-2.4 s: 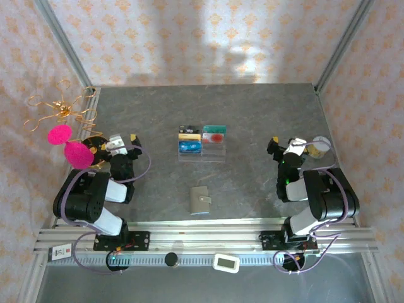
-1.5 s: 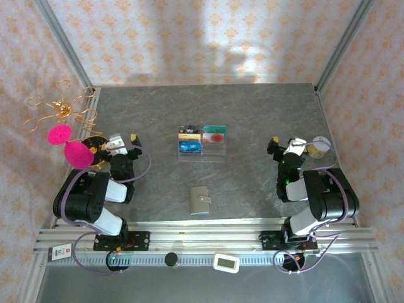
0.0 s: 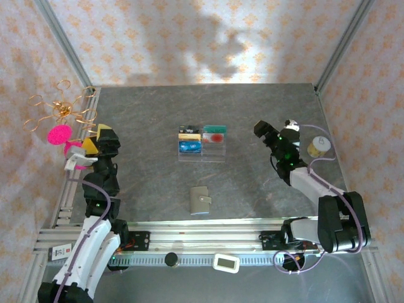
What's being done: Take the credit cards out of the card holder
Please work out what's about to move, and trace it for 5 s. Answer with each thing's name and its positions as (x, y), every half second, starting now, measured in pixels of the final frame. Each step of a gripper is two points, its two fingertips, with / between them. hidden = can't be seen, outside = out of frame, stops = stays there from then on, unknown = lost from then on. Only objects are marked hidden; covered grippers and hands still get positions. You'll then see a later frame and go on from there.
grey card holder: (200, 201) (200, 201) (200, 201) (200, 200) (201, 199) (202, 197) (203, 196) (203, 196) (198, 196) (198, 188) (198, 179)
robot's left gripper: (88, 138)/(101, 125) (112, 132)/(122, 124) (161, 155)/(171, 152) (168, 168)/(178, 166) (175, 177)/(187, 177) (179, 177)/(191, 177) (178, 175)/(190, 176) (178, 176)/(190, 177) (180, 178)/(193, 179) (185, 179)/(195, 181) (186, 173)/(196, 179)
robot's right gripper: (260, 124)/(275, 135) (236, 143)/(249, 147) (208, 191)/(220, 191) (200, 190)/(210, 190) (203, 190)/(203, 190) (204, 183)/(206, 182) (198, 185)/(215, 182) (198, 188)/(210, 185) (204, 182)/(204, 182) (209, 168)/(209, 168) (205, 166)/(205, 166)

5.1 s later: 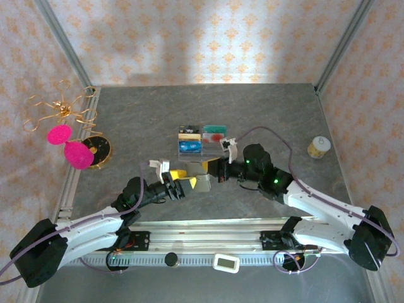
grey card holder: (198, 177) (196, 178) (196, 175) (197, 175) (197, 176) (198, 177) (198, 180) (199, 184) (202, 190) (198, 191) (194, 189)
robot's left gripper: (186, 172)/(195, 179) (192, 175)/(192, 175) (190, 169)/(190, 169) (190, 168)/(190, 168) (191, 171)/(191, 171) (193, 180)/(194, 180) (194, 180)/(194, 180) (194, 179)/(194, 179) (196, 185)/(202, 185) (176, 174)/(190, 172) (176, 176)/(186, 175)
robot's right gripper: (204, 164)/(204, 164) (202, 162)/(202, 162) (202, 170)/(212, 168) (194, 174)/(206, 169) (203, 165)/(203, 165) (215, 175)/(215, 175) (208, 174)/(217, 173) (211, 175)/(211, 175) (214, 183)/(214, 183) (204, 181)/(204, 181) (215, 182)/(215, 182)

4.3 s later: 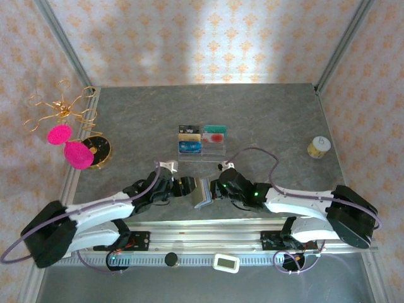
grey card holder: (203, 193) (192, 189) (196, 189) (199, 189) stops
robot's left gripper: (182, 184)/(194, 182) (172, 173)/(186, 172) (184, 180)/(188, 180) (195, 183)/(197, 183) (178, 172)/(185, 172) (162, 172)/(176, 169) (159, 176)/(174, 173) (161, 178)/(175, 176) (172, 181)/(179, 180) (186, 187)/(186, 187) (190, 187)/(190, 187)
robot's right gripper: (212, 184)/(212, 184) (201, 179)/(201, 179) (227, 188)/(229, 188) (228, 179)/(236, 180) (206, 179)/(213, 178) (189, 187)/(204, 183) (187, 188)/(207, 184) (188, 189)/(206, 184) (193, 187)/(200, 185) stops

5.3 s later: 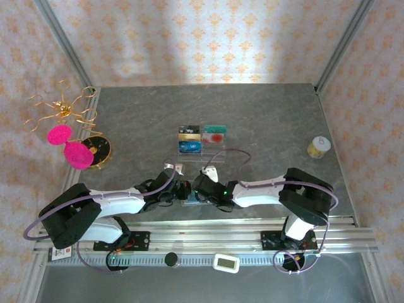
grey card holder: (200, 193) (217, 192) (227, 192) (227, 192) (227, 192) (222, 192) (211, 191) stops
robot's left gripper: (190, 187)/(190, 187) (187, 189)/(187, 189) (196, 178)/(198, 179) (192, 175)/(199, 175) (189, 178)/(195, 179) (186, 175)/(193, 176) (179, 178)/(186, 179) (191, 183)/(196, 184) (184, 180)/(191, 180) (181, 179)/(188, 180) (181, 180)/(187, 180)
robot's right gripper: (200, 190)/(207, 188) (229, 186)/(239, 186) (226, 184)/(240, 184) (220, 179)/(232, 179) (220, 187)/(230, 187) (215, 190)/(226, 191) (201, 189)/(210, 189) (210, 184)/(217, 184) (202, 191)/(208, 190) stops

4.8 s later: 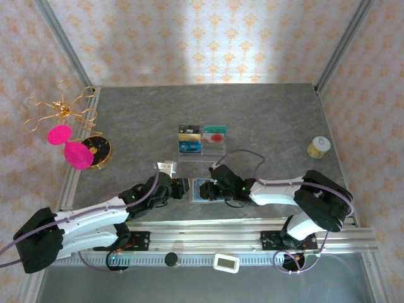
robot's left gripper: (181, 180)/(188, 180) (181, 180)/(187, 180) (183, 180)/(188, 181) (202, 184)/(202, 184) (204, 183)/(205, 183) (203, 188)/(203, 188) (201, 188)/(201, 188) (198, 189)/(198, 189) stops
robot's right gripper: (201, 191)/(208, 190) (203, 189)/(211, 189) (208, 188)/(216, 188) (211, 188)/(215, 188) (210, 188)/(215, 188) (210, 189)/(216, 189) (208, 190)/(213, 190) (207, 188)/(211, 189) (207, 188)/(209, 189) (209, 189)/(209, 189) (212, 191)/(215, 191)

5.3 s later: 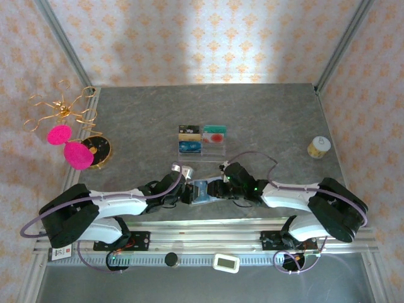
robot's left gripper: (194, 189)/(198, 190) (193, 189)/(194, 189) (196, 188)/(196, 188) (195, 187)/(195, 187) (199, 189)/(199, 189) (198, 190)/(198, 190) (199, 189)/(199, 189) (199, 189)/(199, 189) (198, 186)/(198, 186) (203, 189)/(203, 189) (203, 190)/(203, 190)
robot's right gripper: (208, 189)/(212, 190) (206, 192)/(210, 192) (209, 192)/(209, 192) (217, 193)/(217, 193) (211, 186)/(214, 186) (210, 187)/(213, 188) (208, 189)/(211, 190) (214, 191)/(214, 191) (217, 191)/(217, 191) (218, 191)/(218, 191) (219, 194)/(219, 194)

